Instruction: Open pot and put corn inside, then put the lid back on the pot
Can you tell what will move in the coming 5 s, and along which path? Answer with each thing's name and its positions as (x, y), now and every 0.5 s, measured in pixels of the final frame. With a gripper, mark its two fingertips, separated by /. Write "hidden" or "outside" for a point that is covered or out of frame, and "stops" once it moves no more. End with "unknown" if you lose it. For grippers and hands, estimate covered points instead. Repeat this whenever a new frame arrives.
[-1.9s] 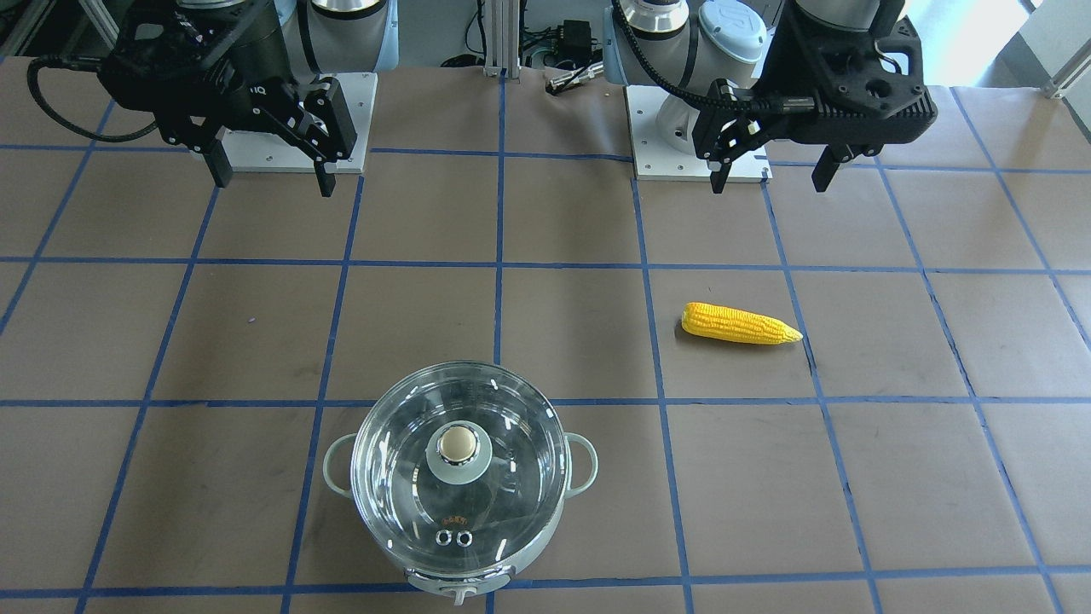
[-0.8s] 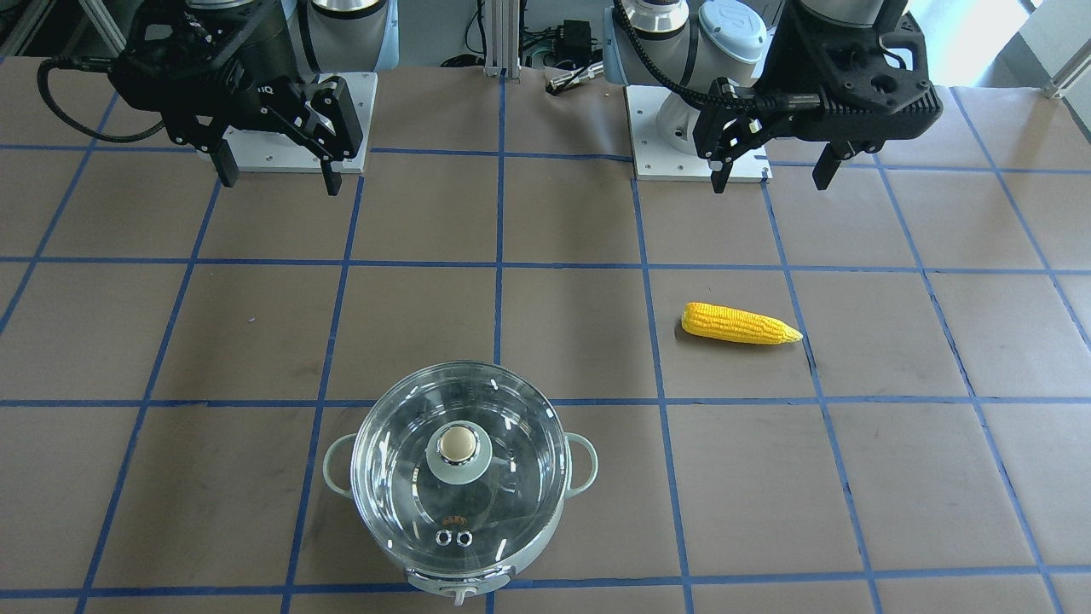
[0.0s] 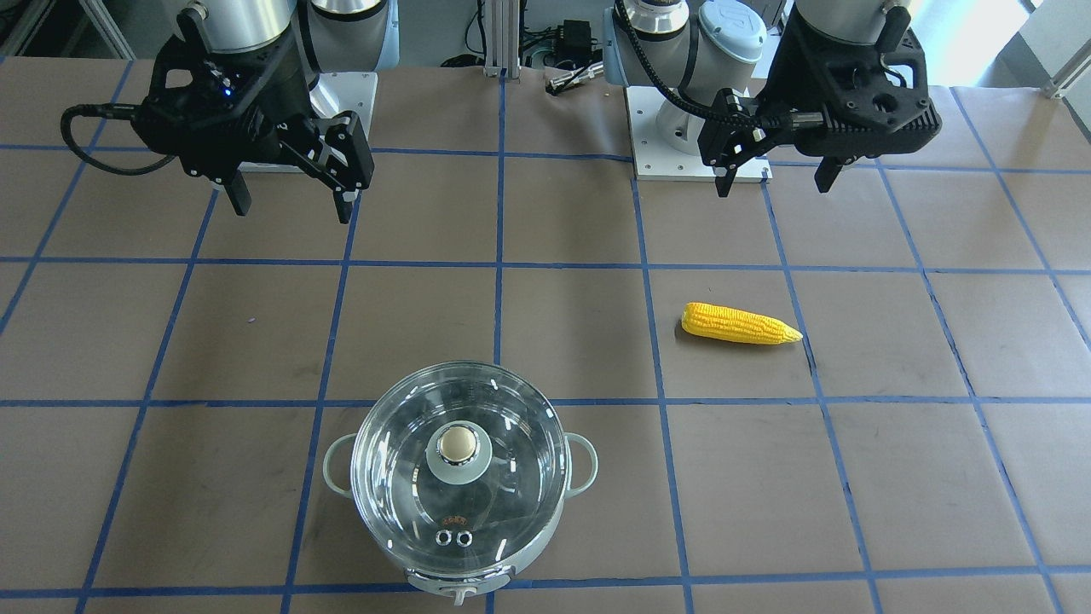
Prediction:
glass pot lid: (460, 462) (460, 462) (460, 462) (460, 462) (460, 462) (434, 437) (403, 407) (373, 378) (306, 265) (287, 228) (286, 219)
robot's left gripper: (816, 186)/(725, 192) (864, 191)/(778, 207) (905, 189)/(842, 229) (890, 201)/(848, 255) (836, 202)/(816, 265) (795, 229)/(780, 290) (765, 259)/(757, 315) (756, 275)/(752, 329) (750, 297)/(746, 350) stops
robot's right gripper: (344, 225)/(250, 217) (425, 368)/(334, 361) (491, 440)/(409, 435) (491, 457)/(412, 450) (492, 461)/(417, 456) (480, 463)/(431, 459) (476, 458)/(432, 454) (403, 377)/(354, 373) (310, 244)/(260, 241) (305, 200)/(255, 198) (304, 199)/(254, 197)

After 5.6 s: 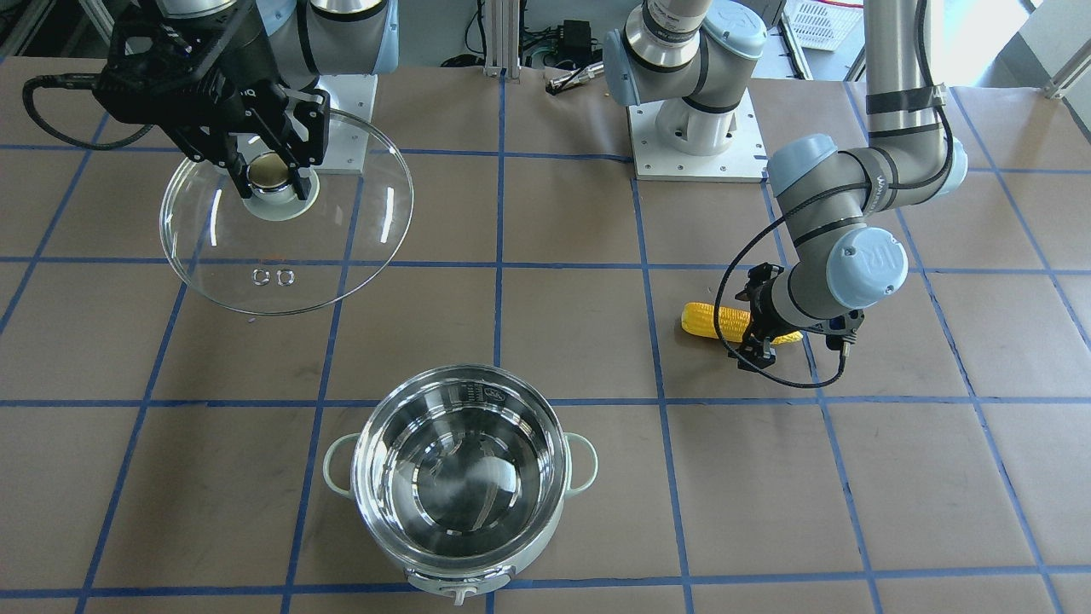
yellow corn cob: (740, 324) (740, 320) (740, 316) (759, 316) (792, 321) (736, 357) (628, 412) (539, 438) (469, 458) stops
robot's left gripper: (740, 301)/(735, 354) (746, 301)/(741, 351) (747, 309)/(745, 332) (764, 304)/(763, 322) (816, 311)/(815, 333) (774, 331)/(774, 355) (649, 399)/(649, 426) (535, 444)/(532, 470) (484, 453)/(480, 478) stops

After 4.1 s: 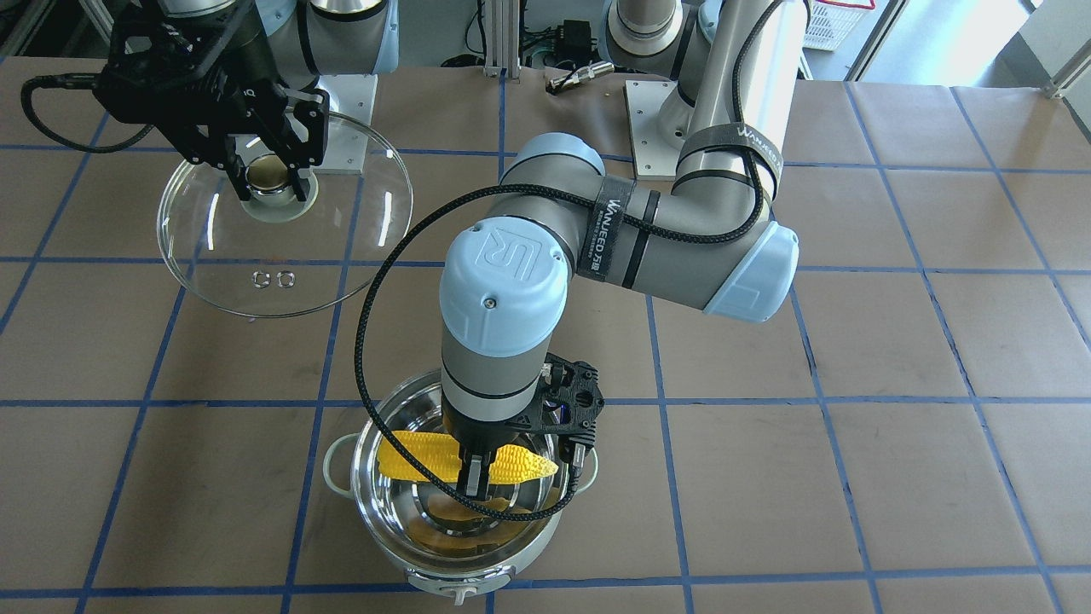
glass pot lid: (283, 211) (283, 211) (283, 212) (279, 215) (276, 219) (286, 236) (375, 339) (464, 441) (464, 452) (461, 460) (459, 466)
robot's left gripper: (481, 454)/(477, 479) (480, 456)/(478, 480) (483, 453)/(482, 476) (475, 440)/(473, 483) (489, 410)/(479, 486) (545, 389)/(520, 466) (714, 358)/(685, 432) (896, 255)/(850, 310) (1014, 212)/(939, 247) (1014, 191)/(927, 214) (985, 223)/(901, 250)
robot's right gripper: (303, 200)/(253, 199) (302, 201)/(252, 199) (302, 201)/(251, 199) (302, 200)/(251, 199) (302, 201)/(251, 199) (291, 220)/(240, 219) (361, 344)/(308, 345) (486, 435)/(440, 435) (481, 461)/(436, 460) stops

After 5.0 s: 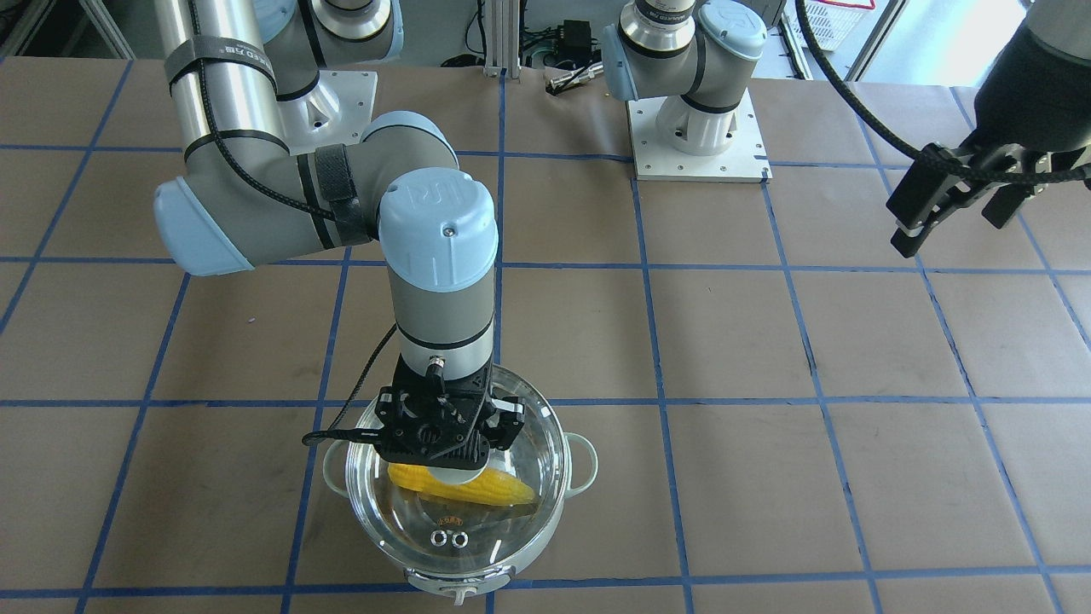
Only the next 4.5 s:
robot's left gripper: (987, 221)/(903, 249) (911, 249)/(818, 269) (848, 257)/(755, 267) (822, 261)/(734, 270) (827, 254)/(741, 267) (819, 256)/(733, 268) (805, 251)/(719, 260) stops
robot's right gripper: (475, 464)/(432, 460) (476, 467)/(433, 463) (477, 467)/(434, 463) (478, 465)/(435, 462) (476, 464)/(434, 460) (477, 463)/(434, 460) (475, 461)/(428, 457) (476, 445)/(390, 439) (358, 303)/(264, 294) (327, 205)/(233, 195)

